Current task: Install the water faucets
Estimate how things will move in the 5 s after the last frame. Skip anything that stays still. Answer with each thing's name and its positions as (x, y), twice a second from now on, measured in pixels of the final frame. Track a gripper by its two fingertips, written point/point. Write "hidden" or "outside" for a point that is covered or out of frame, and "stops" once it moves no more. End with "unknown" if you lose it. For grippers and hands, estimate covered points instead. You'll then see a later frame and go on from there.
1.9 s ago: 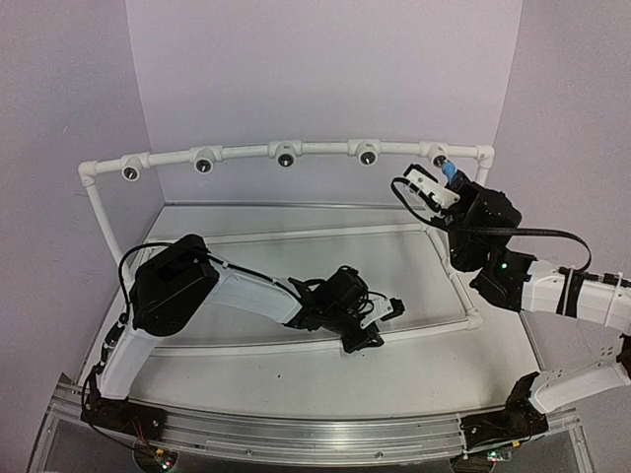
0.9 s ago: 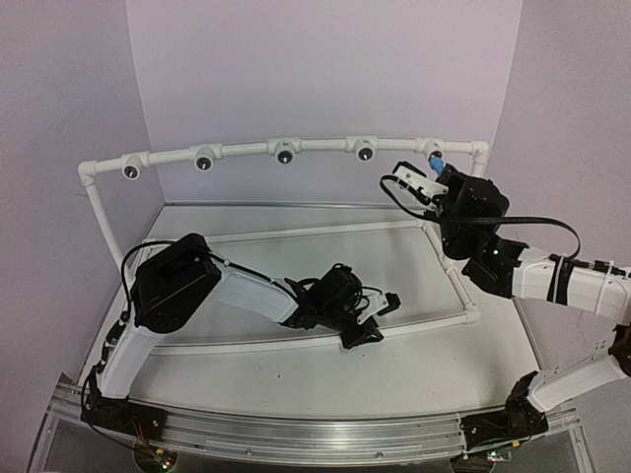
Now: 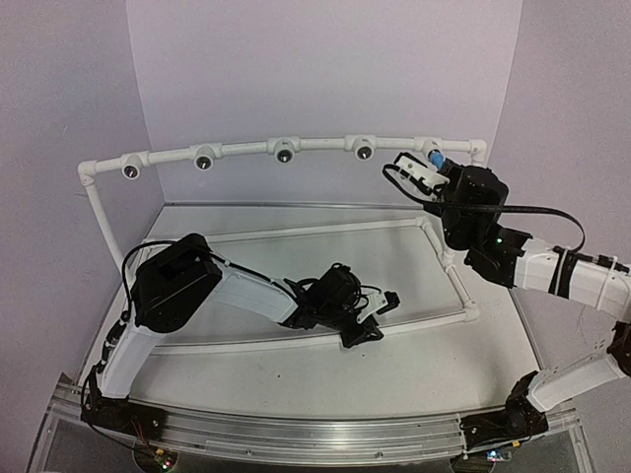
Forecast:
blue water faucet: (445, 170) (443, 169) (442, 168) (440, 167) hidden hidden (433, 168) (427, 166) (423, 164) (422, 162) (428, 166)
right gripper: (437, 172)/(448, 160) (435, 171)/(447, 159) (434, 170)/(446, 158) (432, 168)/(446, 158) (429, 165)/(444, 158) (427, 163)/(442, 158) (424, 161)/(441, 159) (423, 157)/(438, 162) (422, 153)/(433, 164) (423, 150)/(429, 168) (432, 152)/(432, 174)

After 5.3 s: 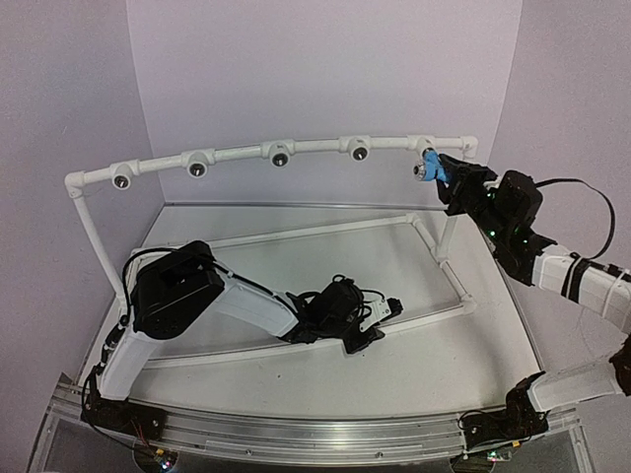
blue water faucet: (433, 169) (436, 172) (436, 172) (436, 172) (436, 172) (436, 171) hidden (444, 163) (451, 171) stops
right gripper: (439, 155)/(438, 178) (465, 152)/(457, 193) (477, 151)/(511, 180) (459, 198)/(494, 150) (431, 190)/(451, 148) (428, 181)/(438, 151) (431, 173)/(448, 158) (439, 156)/(449, 174) (461, 160)/(462, 197) (471, 174)/(499, 195) (449, 202)/(484, 157)

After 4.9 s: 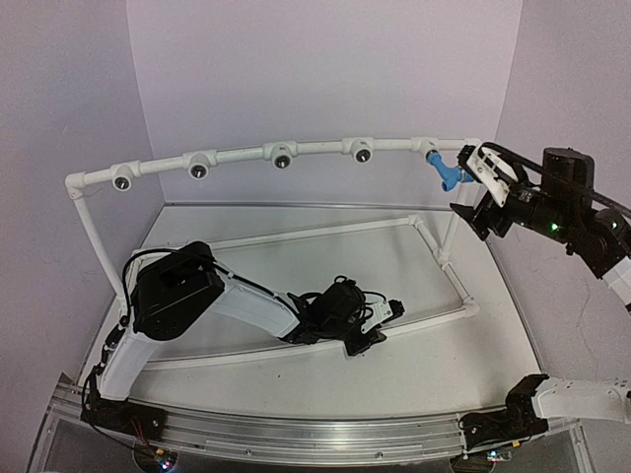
blue water faucet: (451, 171) (451, 171) (447, 173) (443, 174) (441, 175) (439, 176) (439, 176) (439, 176) hidden (452, 169) (452, 169)
right gripper: (451, 205)/(490, 158) (443, 190)/(460, 153) (437, 175)/(454, 158) (439, 166)/(461, 158) (447, 160)/(480, 154) (455, 155)/(500, 149) (448, 187)/(467, 149) (439, 182)/(439, 154) (433, 172)/(449, 159) (437, 158)/(438, 174) (441, 171)/(442, 167)

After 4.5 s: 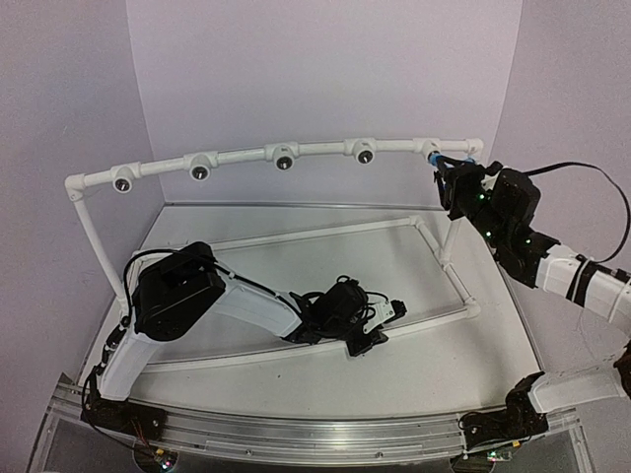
blue water faucet: (452, 169) (452, 169) (452, 170) (450, 171) (446, 174) (443, 177) (442, 177) (442, 177) (440, 173) (449, 169) (453, 171)
right gripper: (437, 157)/(437, 175) (441, 172)/(442, 167) (446, 188)/(447, 158) (449, 192)/(453, 159) (452, 174)/(460, 181) (454, 156)/(467, 203) (455, 166)/(473, 191) (444, 187)/(447, 164) (436, 181)/(439, 162) (446, 161)/(448, 177) (452, 180)/(476, 182)

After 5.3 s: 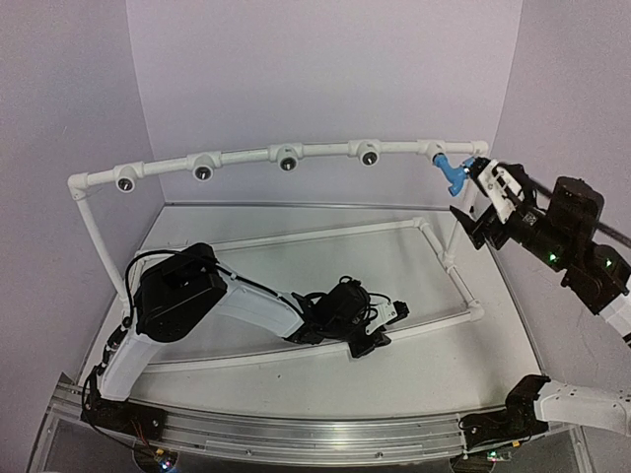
right gripper: (451, 207)/(500, 174) (448, 194)/(465, 160) (442, 182)/(453, 160) (437, 169)/(452, 175) (440, 176)/(470, 187) (454, 190)/(477, 149) (448, 186)/(452, 154) (436, 177)/(452, 164) (429, 165)/(430, 187) (446, 187)/(488, 187) (457, 191)/(482, 144)

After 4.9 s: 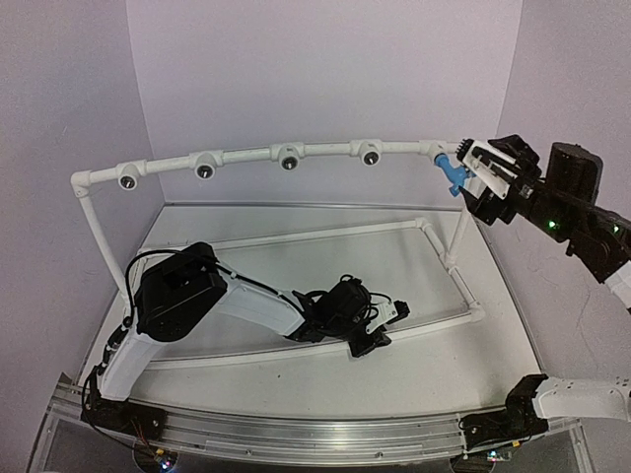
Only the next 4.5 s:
blue water faucet: (457, 170) (457, 171) (455, 175) (449, 176) (441, 172) (438, 170) (438, 169) (443, 165) (448, 162) (450, 163)
right gripper: (459, 188)/(490, 142) (452, 199)/(459, 151) (444, 186)/(457, 162) (446, 172)/(459, 172) (458, 161)/(460, 183) (451, 174)/(467, 167) (436, 183)/(455, 152) (433, 168)/(448, 160) (429, 161)/(457, 167) (421, 163)/(462, 173)

